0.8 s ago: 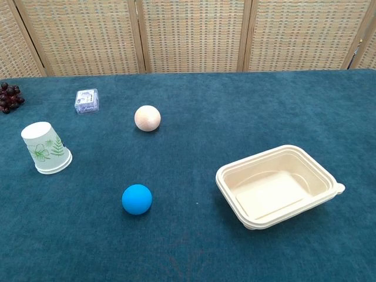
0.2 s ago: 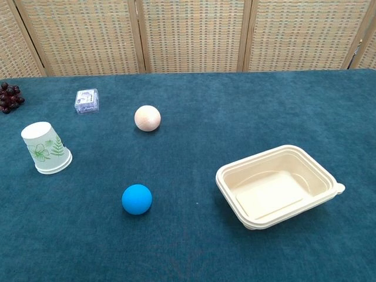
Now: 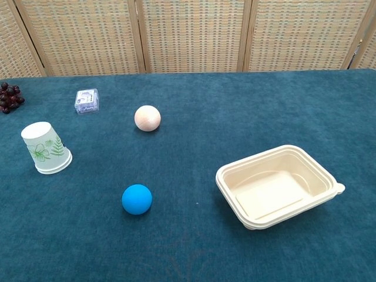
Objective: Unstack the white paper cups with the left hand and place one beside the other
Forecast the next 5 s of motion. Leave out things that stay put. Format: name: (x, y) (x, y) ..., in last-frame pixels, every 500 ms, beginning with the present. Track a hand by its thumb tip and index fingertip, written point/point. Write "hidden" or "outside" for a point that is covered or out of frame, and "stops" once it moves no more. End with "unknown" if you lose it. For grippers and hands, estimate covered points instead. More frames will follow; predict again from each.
white paper cup with leaf print: (46, 147) (46, 147) (46, 147) (46, 147) (46, 147) (46, 147) (46, 147) (46, 142) (43, 129) (21, 83) (0, 96)
left robot hand: outside outside (1, 123)/(27, 91) (9, 133)/(33, 102) (18, 139)/(41, 110) (26, 144)/(46, 117) (30, 144)/(47, 122) (30, 138)/(45, 117) (28, 125)/(42, 104) (0, 74)/(12, 55) outside

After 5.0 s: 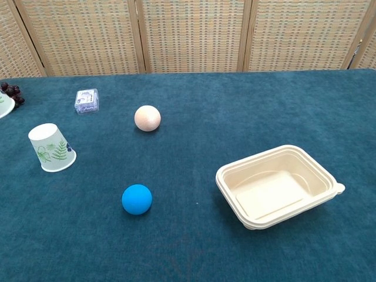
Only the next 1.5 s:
white paper cup with leaf print: (0, 96) (0, 137) (4, 149) (4, 149)

